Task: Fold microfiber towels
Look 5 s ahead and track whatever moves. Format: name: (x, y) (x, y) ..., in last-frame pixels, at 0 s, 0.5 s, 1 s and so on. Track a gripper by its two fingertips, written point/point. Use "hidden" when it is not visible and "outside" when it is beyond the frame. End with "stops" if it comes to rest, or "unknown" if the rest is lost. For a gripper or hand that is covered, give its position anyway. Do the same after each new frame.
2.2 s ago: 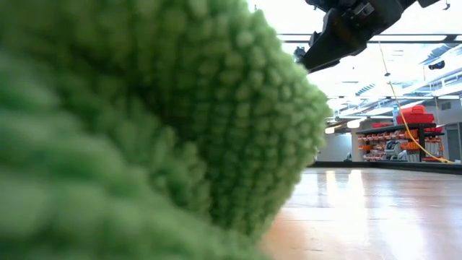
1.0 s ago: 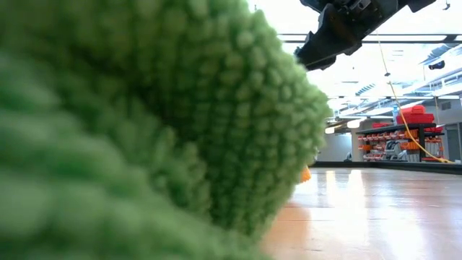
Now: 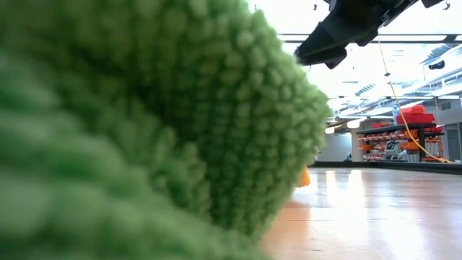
orange microfiber towel: (249, 119) (253, 126) (260, 134) (256, 148) (256, 162) (274, 171) (278, 172) stops
robot's left gripper: (219, 79)/(219, 79) (245, 16)/(245, 16) outside (262, 39)/(262, 39) (275, 83)/(275, 83) (254, 77)/(255, 81) (235, 90)/(232, 88) (253, 120)/(255, 118) (265, 151)/(269, 154) (263, 161)/(268, 167) (263, 152)/(265, 156)
robot's right gripper: (302, 55)/(295, 66) (300, 51)/(294, 62) (299, 52)/(294, 61) (300, 53)/(295, 63) (303, 58)/(297, 67) (298, 66)/(293, 72) (295, 104)/(295, 105) (298, 113)/(299, 114) stops

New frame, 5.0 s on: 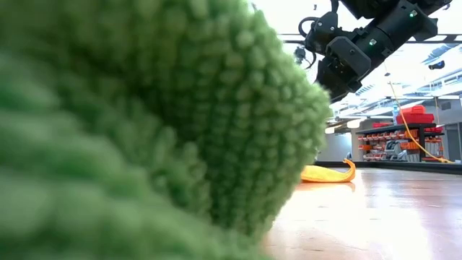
orange microfiber towel: (278, 172) (278, 172) (276, 172) (273, 173) (273, 173) (273, 173) (273, 173) (270, 173) (268, 173) stops
robot's left gripper: (263, 152)/(265, 156) (228, 132)/(228, 133) (185, 130)/(185, 132) (176, 122)/(173, 132) (179, 138)/(171, 137) (194, 139)/(180, 139) (185, 167)/(169, 169) (174, 172)/(156, 173) (171, 169)/(153, 172) (168, 170)/(156, 172) (153, 168)/(152, 169)
robot's right gripper: (298, 112)/(299, 114) (299, 112)/(299, 114) (298, 111)/(298, 113) (300, 111)/(300, 114) (304, 113)/(302, 116) (303, 112)/(302, 115) (303, 111)/(301, 115) (303, 111)/(301, 115) (302, 111)/(301, 115) (303, 111)/(301, 115) (320, 139)/(317, 139)

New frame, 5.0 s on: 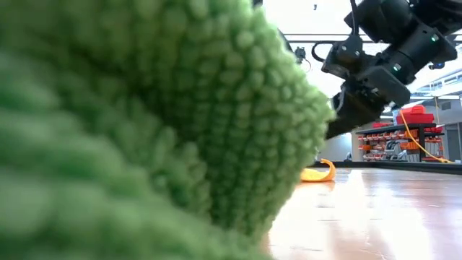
orange microfiber towel: (265, 173) (265, 173) (272, 173) (273, 173) (273, 174) (273, 171) (278, 158) (282, 144) (288, 140) (295, 152) (302, 164)
robot's left gripper: (153, 168)/(152, 169) (153, 168)/(152, 169) (156, 168)/(155, 168) (157, 168)/(156, 169) (158, 168)/(156, 169) (151, 160)/(150, 160) (151, 148)/(148, 148) (184, 84)/(182, 83) (175, 23)/(172, 20) (159, 32)/(156, 29) (162, 40)/(159, 37)
robot's right gripper: (320, 139)/(317, 139) (318, 133)/(312, 135) (335, 176)/(322, 177) (349, 168)/(334, 171) (351, 180)/(340, 179) (345, 166)/(341, 166) (366, 133)/(361, 134) (379, 100)/(373, 102) (362, 12)/(357, 15) (376, 8)/(358, 20) (442, 76)/(374, 101)

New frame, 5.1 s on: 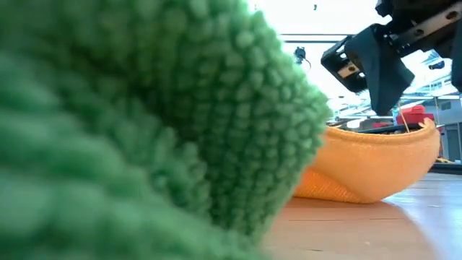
orange microfiber towel: (303, 166) (301, 168) (295, 150) (290, 103) (297, 75) (266, 72) (254, 88) (273, 115) (289, 138) (295, 153) (288, 161)
robot's left gripper: (162, 39)/(160, 37) (165, 39)/(162, 36) (170, 38)/(167, 35) outside outside outside outside (202, 44)/(201, 42) (191, 59)/(188, 56) (190, 95)/(187, 93) (193, 138)/(192, 137)
robot's right gripper: (456, 92)/(380, 114) (442, 157)/(387, 156) (411, 151)/(409, 151) outside outside outside (283, 0)/(283, 0) (319, 49)/(318, 49) (376, 57)/(375, 58) (370, 102)/(369, 102) (315, 127)/(314, 127)

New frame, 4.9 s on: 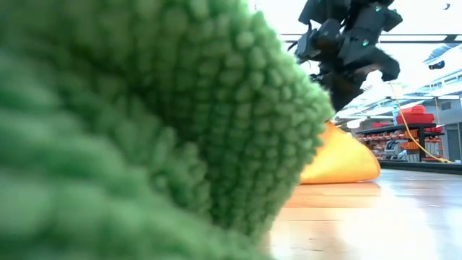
orange microfiber towel: (289, 160) (283, 165) (279, 164) (278, 165) (278, 168) (280, 166) (280, 166) (275, 166) (269, 166) (270, 166) (272, 166)
robot's left gripper: (194, 130)/(193, 129) (199, 141)/(199, 141) (192, 155)/(192, 156) (187, 161)/(187, 161) (190, 160)/(190, 161) (199, 145)/(197, 146) (203, 159)/(201, 159) (176, 167)/(169, 170) (178, 153)/(174, 155) (195, 172)/(193, 173) (195, 166)/(194, 167)
robot's right gripper: (319, 124)/(318, 124) (302, 146)/(302, 146) (296, 142)/(296, 142) (299, 144)/(298, 143) (310, 163)/(307, 160) (317, 143)/(315, 139) (314, 141)/(309, 141) (322, 152)/(314, 151) (302, 147)/(299, 144) (318, 163)/(317, 161) (323, 171)/(322, 169)

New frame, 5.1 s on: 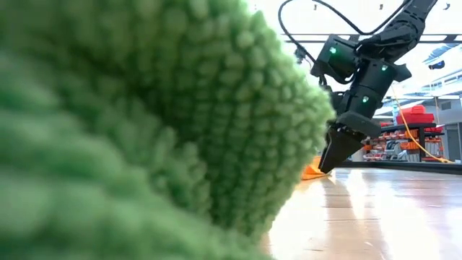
orange microfiber towel: (273, 166) (273, 166) (274, 166) (282, 169) (290, 171) (295, 171) (297, 175) (294, 172) stops
robot's left gripper: (197, 163)/(196, 164) (218, 148)/(218, 149) (224, 147)/(223, 148) (225, 147)/(223, 147) (223, 147)/(222, 147) (251, 137)/(250, 137) (254, 158)/(254, 158) (245, 178)/(245, 178) stops
robot's right gripper: (324, 171)/(321, 169) (328, 166)/(320, 165) (310, 160)/(307, 155) (331, 180)/(324, 178) (340, 173)/(331, 175) (337, 157)/(327, 162) (354, 165)/(338, 169) (361, 148)/(332, 168) (338, 134)/(312, 151) (348, 159)/(319, 156) (351, 179)/(321, 155)

